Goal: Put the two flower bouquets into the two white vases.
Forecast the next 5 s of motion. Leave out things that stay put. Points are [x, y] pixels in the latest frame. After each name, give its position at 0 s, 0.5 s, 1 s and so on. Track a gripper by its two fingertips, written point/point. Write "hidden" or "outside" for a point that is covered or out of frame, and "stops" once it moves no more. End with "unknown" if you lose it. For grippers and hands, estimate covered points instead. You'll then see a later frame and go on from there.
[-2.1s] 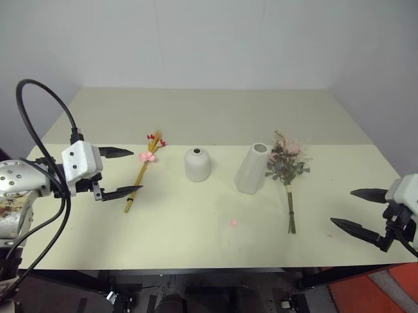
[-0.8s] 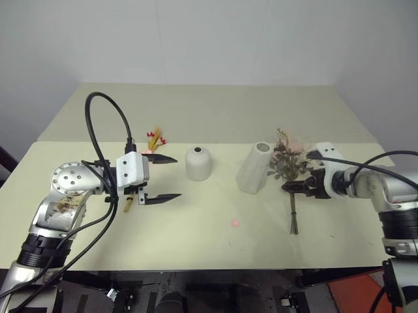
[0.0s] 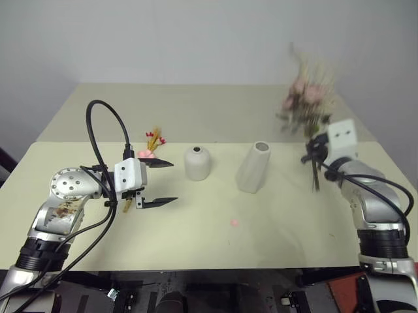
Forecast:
pink rose bouquet: [309, 110] [349, 23] [321, 27] [306, 40] [296, 51] [288, 62] [279, 79] [258, 102] [258, 103] [262, 104] [266, 105]
left gripper: [174, 165]/[178, 198] [174, 162]/[178, 195] [169, 168]/[173, 201] [169, 168]/[173, 201] [169, 168]/[173, 200] [168, 167]/[173, 200] [168, 166]/[173, 198] [163, 165]/[166, 191] [151, 166]/[149, 174] [147, 173]/[144, 178] [145, 174]/[143, 178]
right gripper: [309, 143]/[306, 147] [322, 60]/[315, 59] [297, 70]/[289, 71] [284, 87]/[277, 87] [275, 102]/[268, 102] [271, 111]/[262, 111] [273, 116]/[257, 118] [280, 134]/[257, 143] [292, 162]/[274, 185] [297, 169]/[278, 194] [299, 170]/[279, 195]

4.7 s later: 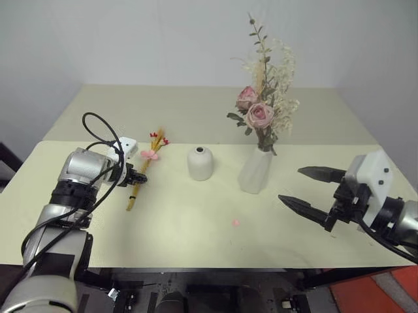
yellow wheat and flower bouquet: [147, 164] [151, 162] [160, 63] [170, 46] [182, 51] [190, 59] [192, 67] [198, 72] [204, 74] [212, 77] [214, 83]
left gripper: [146, 177]/[144, 182] [144, 171]/[142, 175] [166, 93]/[164, 96] [181, 79]/[181, 82] [192, 88]/[191, 91] [197, 99]/[197, 102] [199, 105]/[199, 108] [202, 110]/[203, 113] [204, 115]/[206, 117] [207, 119]/[210, 120] [207, 125]/[210, 126]
right gripper: [298, 170]/[278, 195] [299, 170]/[279, 195] [305, 165]/[283, 190] [314, 168]/[288, 191] [319, 169]/[291, 191] [320, 168]/[291, 191] [319, 169]/[290, 191] [320, 169]/[291, 191] stops

